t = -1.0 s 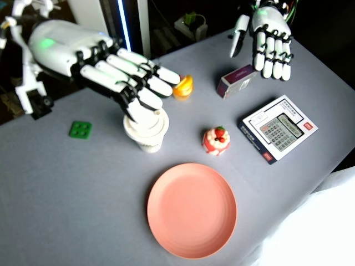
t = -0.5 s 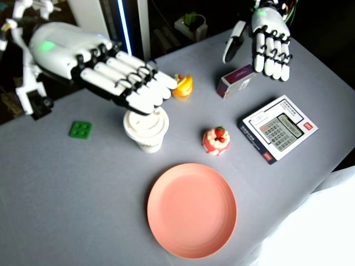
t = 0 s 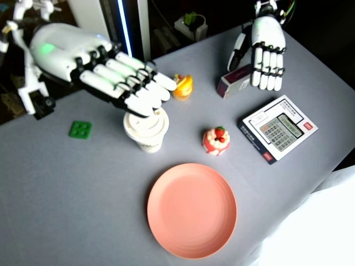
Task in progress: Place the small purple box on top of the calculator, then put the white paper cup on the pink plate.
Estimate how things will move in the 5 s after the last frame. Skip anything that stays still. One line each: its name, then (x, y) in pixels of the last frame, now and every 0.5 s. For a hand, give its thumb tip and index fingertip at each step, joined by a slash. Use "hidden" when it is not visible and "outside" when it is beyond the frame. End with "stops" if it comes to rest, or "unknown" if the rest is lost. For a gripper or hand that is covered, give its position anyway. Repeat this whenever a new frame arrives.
small purple box: (237, 81) (237, 81) (240, 78) (242, 74) (280, 94) (284, 114) (284, 119) stops
left robot hand: (132, 93)/(175, 86) (132, 93)/(175, 86) (131, 93)/(172, 89) (130, 94)/(169, 91) (130, 94)/(170, 91) (132, 95)/(168, 96) (133, 93)/(169, 91) (137, 97)/(172, 99) (141, 105)/(176, 118) (146, 114)/(179, 137) (146, 112)/(172, 131)
right robot hand: (230, 70)/(255, 85) (224, 73)/(245, 94) (229, 71)/(244, 91) (234, 70)/(243, 88) (267, 95)/(286, 108) (271, 111)/(298, 132) (265, 94)/(317, 110) (260, 80)/(321, 85) (257, 71)/(312, 66) (254, 63)/(304, 47) (254, 63)/(302, 50)

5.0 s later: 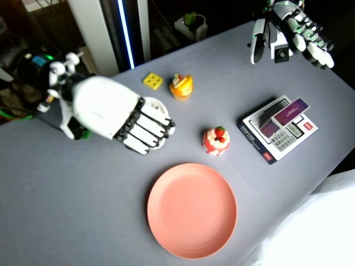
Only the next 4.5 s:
white paper cup: (147, 122) (166, 146) (192, 180) (195, 190) (197, 195) (198, 190) stops
left robot hand: (146, 112)/(172, 131) (166, 131)/(205, 152) (189, 161)/(229, 202) (192, 167)/(234, 218) (195, 165)/(239, 220) (199, 150)/(243, 201) (178, 120)/(224, 152) (145, 87)/(182, 88) (132, 62)/(145, 43) (121, 42)/(115, 7)
right robot hand: (254, 63)/(302, 50) (252, 66)/(300, 55) (253, 68)/(298, 58) (253, 68)/(298, 59) (254, 69)/(299, 59) (254, 68)/(300, 59) (253, 68)/(299, 61) (256, 63)/(303, 54) (258, 49)/(310, 38) (261, 38)/(316, 25)

